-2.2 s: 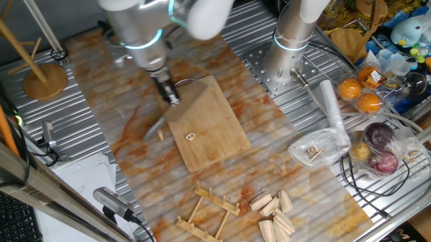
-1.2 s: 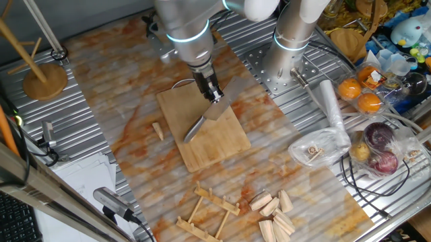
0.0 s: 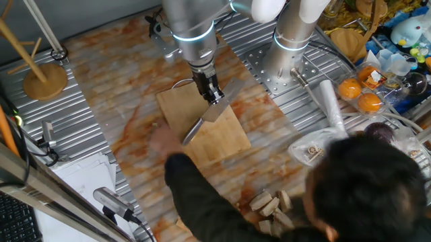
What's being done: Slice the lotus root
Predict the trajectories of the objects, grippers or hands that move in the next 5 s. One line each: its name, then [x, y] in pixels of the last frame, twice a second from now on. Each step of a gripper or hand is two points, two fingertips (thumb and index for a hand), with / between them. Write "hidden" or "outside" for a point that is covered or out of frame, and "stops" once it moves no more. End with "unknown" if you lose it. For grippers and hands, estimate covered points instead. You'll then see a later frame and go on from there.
steel cleaver knife: [215, 108] [215, 108] [215, 108] [215, 108] [215, 108] [215, 108] [215, 108] [215, 108] [211, 110] [210, 107] [208, 103]
tapered lotus root piece: [158, 131] hidden hidden hidden hidden [189, 117] stops
hand on the left: [164, 126]/[156, 123] [170, 123]/[160, 114] [177, 118]/[168, 110] [184, 113]/[177, 105] [188, 119]/[180, 112] [192, 132]/[185, 127] [207, 140]/[199, 136] [203, 135]/[193, 130] [191, 124]/[184, 117] [191, 122]/[183, 113] [190, 119]/[182, 110]

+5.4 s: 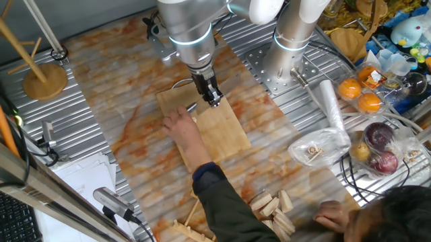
steel cleaver knife: [206, 100] [206, 100] [205, 99] [200, 99] [194, 98] [189, 97] stops
hand on the left: [190, 117]/[181, 107] [190, 117]/[181, 106] [201, 122]/[192, 114] outside outside outside outside outside outside outside outside
hand on the right: [315, 218]/[319, 212] [315, 217]/[318, 212] [317, 216]/[320, 210] [318, 211]/[321, 206] [317, 205]/[320, 201] [316, 203]/[319, 198] [313, 215]/[316, 209] [311, 227]/[313, 219] outside outside outside
gripper: [214, 106]/[211, 102] [213, 104]/[212, 104] [212, 104]/[212, 104] [205, 102]/[205, 101] [196, 104]/[196, 104] [193, 103]/[193, 102] [194, 103]/[194, 103] [194, 101]/[194, 101] stops

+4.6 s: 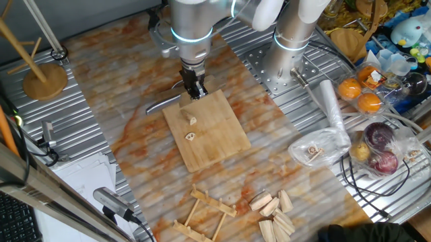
steel cleaver knife: [191, 94] [191, 95] [193, 99] [192, 104] [193, 107] stops
gripper: [194, 99]/[194, 99] [194, 99]/[194, 99] [197, 104]/[197, 104] [196, 108]/[196, 108] [196, 111]/[196, 110] stops

